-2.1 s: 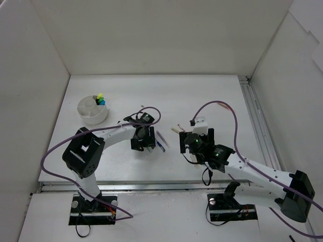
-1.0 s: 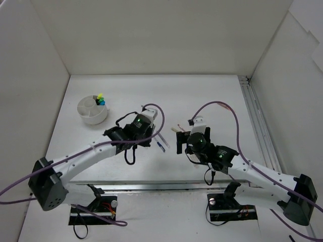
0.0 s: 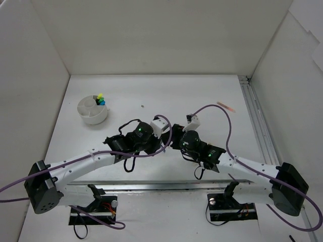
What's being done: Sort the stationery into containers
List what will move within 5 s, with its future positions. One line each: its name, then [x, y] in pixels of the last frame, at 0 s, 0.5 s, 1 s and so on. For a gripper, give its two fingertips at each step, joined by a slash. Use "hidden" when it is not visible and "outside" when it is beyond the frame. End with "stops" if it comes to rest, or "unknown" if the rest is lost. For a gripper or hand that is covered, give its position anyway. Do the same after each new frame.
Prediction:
grey-green pen: hidden hidden [168, 140] [167, 138] [166, 138] [165, 137] [161, 136] hidden hidden hidden hidden
robot's left gripper: [159, 146]/[159, 146] [159, 143]/[164, 148] [152, 144]/[163, 153] [161, 147]/[165, 151] [163, 146]/[164, 146] [160, 144]/[161, 144] [155, 137]/[156, 137] [120, 123]/[121, 123] [97, 117]/[98, 116] [95, 112]/[95, 112] [95, 110]/[96, 110]
robot's right gripper: [162, 135]/[169, 137] [163, 134]/[164, 134] [172, 129]/[172, 130] [169, 129]/[169, 130] [168, 130]/[168, 131] [167, 129]/[168, 129] [168, 126]/[179, 132] [194, 120]/[207, 129] [197, 124]/[212, 132] [200, 123]/[215, 132] [202, 124]/[217, 133]

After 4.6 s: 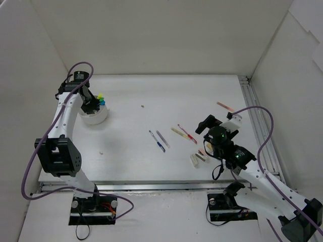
pale purple pen: [163, 139] [163, 139] [163, 139] [163, 139] hidden hidden hidden [163, 146] hidden hidden hidden
robot's left gripper: [95, 112]/[96, 112] [95, 111]/[96, 111] [91, 112]/[100, 105] [101, 115]/[120, 111] [109, 135]/[127, 133] [114, 135]/[132, 134] [117, 135]/[135, 135] [144, 139]/[156, 153] [152, 145]/[161, 162] [161, 155]/[161, 156] [155, 142]/[156, 143]
robot's right gripper: [201, 123]/[216, 132] [202, 124]/[217, 133] [201, 126]/[217, 134] [177, 139]/[195, 135] [166, 141]/[181, 136] [164, 146]/[172, 142] [167, 146]/[168, 146] [166, 149]/[167, 149] [162, 157]/[163, 157] [162, 154]/[162, 155] [163, 138]/[176, 139]

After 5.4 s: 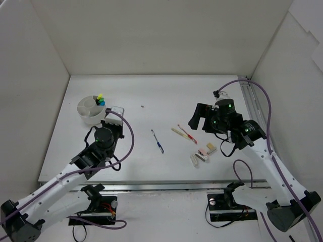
robot's left gripper: [119, 118]/[120, 118] [95, 98]/[96, 98] [94, 95]/[95, 95] [91, 93]/[92, 93] [93, 98]/[94, 98] [92, 101]/[99, 101] [83, 87]/[101, 87] [84, 103]/[101, 100] [91, 115]/[108, 114] [94, 116]/[111, 115] [94, 115]/[111, 116]
robot's right gripper: [189, 122]/[206, 125] [193, 119]/[210, 122] [194, 118]/[211, 122] [194, 117]/[210, 121] [193, 117]/[209, 121] [192, 118]/[208, 122] [192, 122]/[207, 125] [182, 133]/[198, 129] [172, 140]/[185, 134] [171, 140]/[184, 133] [174, 144]/[186, 139]

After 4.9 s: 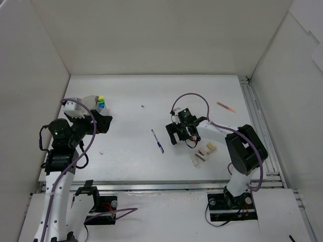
pale yellow pen: [181, 134] [175, 137] [169, 135] [164, 144] hidden hidden hidden hidden [88, 96] [93, 101] [94, 104]
robot's left gripper: [94, 116]/[111, 116] [97, 117]/[113, 118] [133, 126]/[142, 141] [158, 133]/[162, 153] [160, 139]/[162, 148] [161, 143]/[161, 144] [121, 116]/[122, 116] [87, 104]/[88, 104] [92, 92]/[93, 92] [94, 99]/[95, 99] [92, 100]/[98, 99]
robot's right gripper: [172, 141]/[185, 136] [179, 144]/[180, 143] [170, 140]/[170, 139] [163, 148]/[164, 149] [161, 148]/[162, 149] [158, 143]/[162, 144] [175, 124]/[189, 126] [179, 122]/[193, 124] [181, 121]/[196, 122] stops

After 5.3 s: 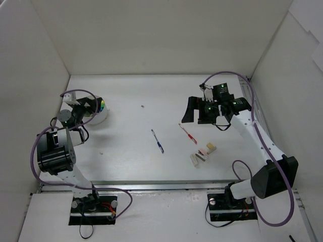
orange pen: hidden hidden hidden hidden hidden hidden [226, 107] [226, 107] [224, 108] [195, 116] [165, 125]
robot's left gripper: [88, 98]/[101, 98] [73, 76]/[91, 77] [56, 107]/[74, 95] [73, 121]/[90, 112] [82, 119]/[99, 113] [83, 119]/[100, 114] [81, 120]/[98, 114] [79, 122]/[96, 115] [78, 122]/[95, 115] [90, 119]/[106, 115] [127, 117]/[139, 120]
robot's right gripper: [182, 121]/[197, 122] [185, 122]/[199, 123] [195, 122]/[212, 127] [206, 118]/[221, 126] [218, 102]/[231, 111] [226, 97]/[231, 111] [227, 101]/[229, 113] [227, 104]/[227, 107] [227, 106]/[227, 106] [211, 105]/[211, 106] [163, 125]/[163, 124]

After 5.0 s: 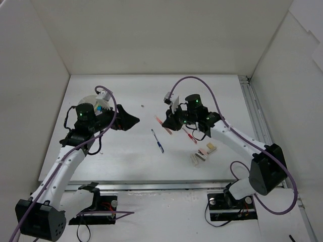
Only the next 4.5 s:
robot's left gripper: [128, 117]/[139, 120] [143, 117]/[155, 118] [153, 119]/[157, 119] [156, 118]/[158, 118] [152, 117]/[152, 117] [94, 106]/[95, 106] [87, 102]/[88, 102] [89, 101]/[90, 101] [89, 102]/[90, 102] [88, 108]/[92, 107]
robot's right gripper: [163, 125]/[163, 124] [155, 124]/[156, 123] [157, 123]/[158, 122] [157, 124]/[157, 123] [154, 127]/[160, 120] [158, 131]/[170, 118] [163, 132]/[175, 119] [165, 131]/[177, 119] stops

